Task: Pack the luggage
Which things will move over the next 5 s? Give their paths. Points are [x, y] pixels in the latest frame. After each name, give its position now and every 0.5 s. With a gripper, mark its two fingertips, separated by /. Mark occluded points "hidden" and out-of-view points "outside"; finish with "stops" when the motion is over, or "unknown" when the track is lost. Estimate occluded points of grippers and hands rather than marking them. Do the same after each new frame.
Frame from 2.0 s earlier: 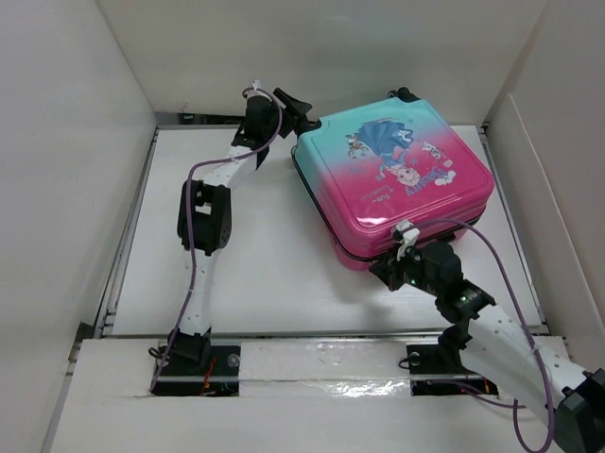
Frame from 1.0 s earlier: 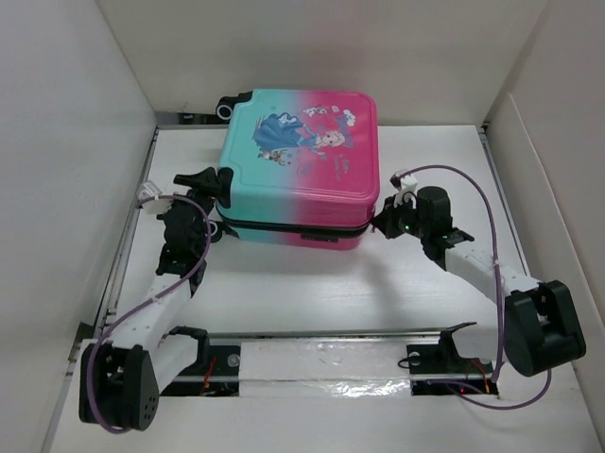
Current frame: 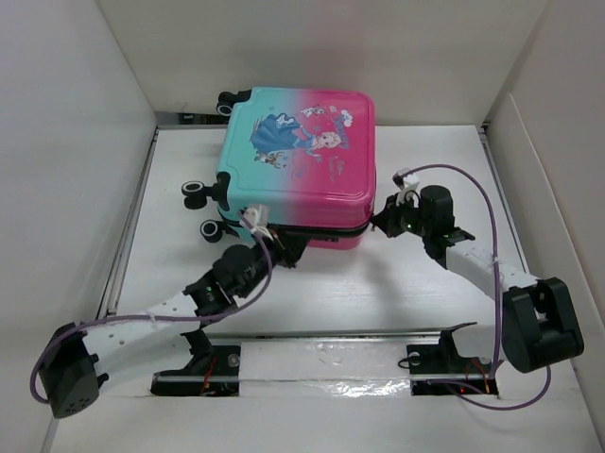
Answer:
pink and teal suitcase: [296, 167] [300, 169] [303, 167] [304, 163] [304, 163] [304, 163] [307, 163] [320, 164] [348, 167] [344, 169] [346, 178]
robot's left gripper: [307, 232]/[310, 233] [337, 235]/[340, 235] [354, 234]/[357, 235] [290, 212]/[307, 211] [193, 188]/[210, 169] [202, 183]/[217, 163] [206, 171]/[216, 154] [229, 177]/[243, 164] [273, 205]/[286, 198] [307, 224]/[308, 223] [257, 207]/[270, 203]
robot's right gripper: [370, 218]/[370, 218] [371, 228]/[371, 228] [358, 246]/[358, 246] [350, 239]/[350, 239] [347, 241]/[347, 241] [346, 242]/[346, 242] [345, 242]/[345, 242] [330, 239]/[330, 239] [343, 232]/[343, 232] [311, 249]/[311, 249] [321, 250]/[321, 250]

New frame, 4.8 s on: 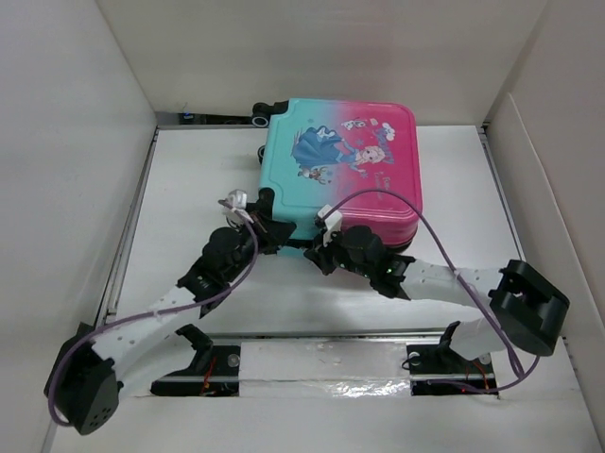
pink and teal suitcase: [339, 176] [355, 179] [361, 181] [367, 190] [371, 197] [376, 198] [379, 196] [382, 193] [385, 191] stops
robot's left gripper: [291, 223]/[294, 222] [235, 209]/[246, 203] [276, 204]/[286, 200] [262, 200]/[280, 191] [255, 142]/[276, 127] [264, 153]/[274, 147] [264, 160]/[279, 153] [270, 157]/[282, 155] [276, 168]/[293, 164] [283, 177]/[297, 171] [269, 165]/[292, 165]
robot's right gripper: [303, 253]/[303, 253] [338, 251]/[338, 251] [313, 262]/[313, 262] [297, 269]/[297, 269] [319, 290]/[319, 290] [336, 293]/[336, 293] [349, 290]/[349, 290] [356, 286]/[356, 286] [357, 283]/[357, 283] stops

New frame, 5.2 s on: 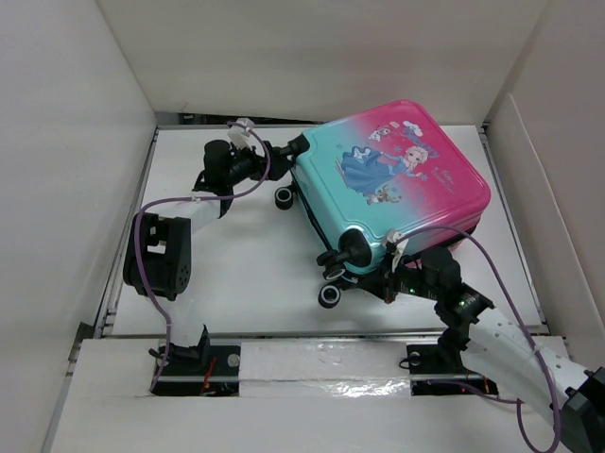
pink and teal suitcase: [387, 191] [387, 191] [387, 191] [380, 177] [379, 158] [379, 158] [379, 157] [378, 155] [389, 154] [391, 149] [386, 160]
robot's left gripper: [269, 160]/[292, 163] [271, 154]/[295, 162] [277, 158]/[292, 163] [274, 198]/[276, 199] [327, 216]/[342, 236] [344, 205]/[364, 228] [348, 213]/[365, 231] [356, 218]/[365, 228] [396, 225]/[407, 229] [404, 220]/[426, 220] [303, 147]/[323, 144]
robot's right gripper: [357, 281]/[357, 281] [357, 280]/[357, 280] [357, 280]/[357, 280] [365, 260]/[365, 260] [396, 219]/[396, 219] [366, 255]/[379, 246] [360, 247]/[371, 242] [360, 241]/[361, 241] [379, 248]/[381, 247] [367, 229]/[370, 230] [356, 245]/[358, 244]

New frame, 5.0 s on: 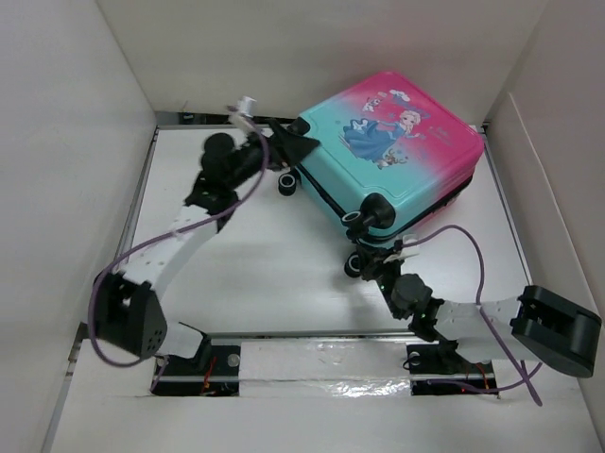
pink and teal suitcase: [386, 160] [386, 172] [386, 175] [389, 175] [395, 174] [376, 166] [371, 163] [378, 167] [375, 170] stops
robot's left gripper: [303, 147]/[322, 144] [260, 155]/[292, 164] [266, 168]/[296, 183] [276, 175]/[290, 183] [292, 186]/[307, 192] [306, 219]/[323, 226] [326, 222]/[342, 228] [314, 229]/[330, 234] stops
robot's right gripper: [356, 245]/[358, 244] [373, 261]/[375, 261] [374, 270]/[376, 269] [372, 269]/[374, 268] [394, 252]/[395, 252] [409, 227]/[411, 227] [337, 264]/[337, 264] [332, 250]/[332, 250] [373, 253]/[390, 250] [372, 242]/[382, 240] [388, 237]/[388, 237]

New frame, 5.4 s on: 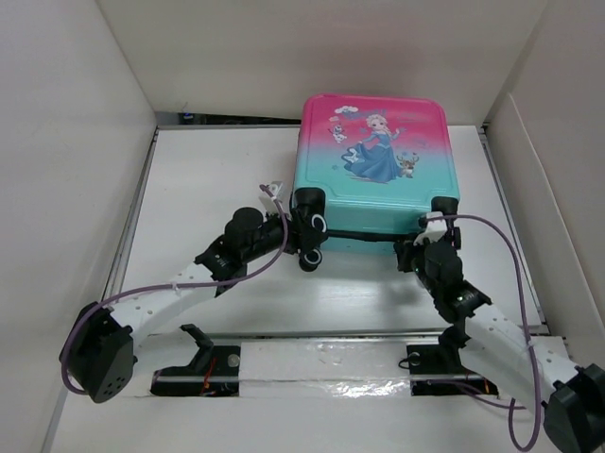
pink and teal suitcase: [375, 175] [385, 176] [390, 178] [402, 175] [404, 175] [393, 190] [400, 177] [408, 163] [407, 163] [400, 164] [397, 164]
robot's left gripper: [313, 231]/[327, 234] [323, 231]/[336, 233] [288, 212]/[315, 218] [329, 241]/[332, 242] [361, 235]/[364, 236] [368, 214]/[370, 215] [318, 245]/[322, 247] [350, 228]/[356, 230] [367, 208]/[372, 210] [326, 198]/[335, 200] [301, 222]/[306, 222]
robot's right gripper: [393, 244]/[393, 244] [319, 242]/[319, 242] [341, 249]/[341, 249] [367, 251]/[367, 251] [359, 257]/[359, 257] [336, 270]/[336, 270] [364, 244]/[364, 244] [362, 240]/[362, 240] [348, 237]/[348, 237] [320, 233]/[328, 230] [350, 233]/[365, 226]

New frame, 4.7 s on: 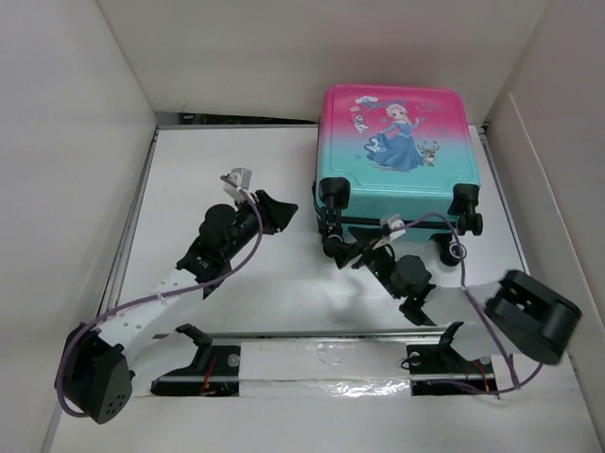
robot's left gripper: [288, 205]/[297, 205] [308, 222]/[313, 223] [321, 222]/[326, 223] [327, 222]/[331, 223] [326, 222]/[330, 223] [320, 220]/[325, 221] [323, 230]/[334, 233] [325, 221]/[338, 223] [321, 221]/[335, 220] [317, 220]/[340, 221] [318, 221]/[340, 225]
robot's right gripper: [327, 238]/[346, 227] [340, 231]/[361, 221] [323, 226]/[350, 211] [323, 219]/[347, 208] [318, 215]/[334, 207] [322, 210]/[336, 205] [322, 210]/[336, 205] [323, 211]/[337, 205] [325, 212]/[339, 205] [329, 211]/[343, 203] [330, 212]/[344, 205]

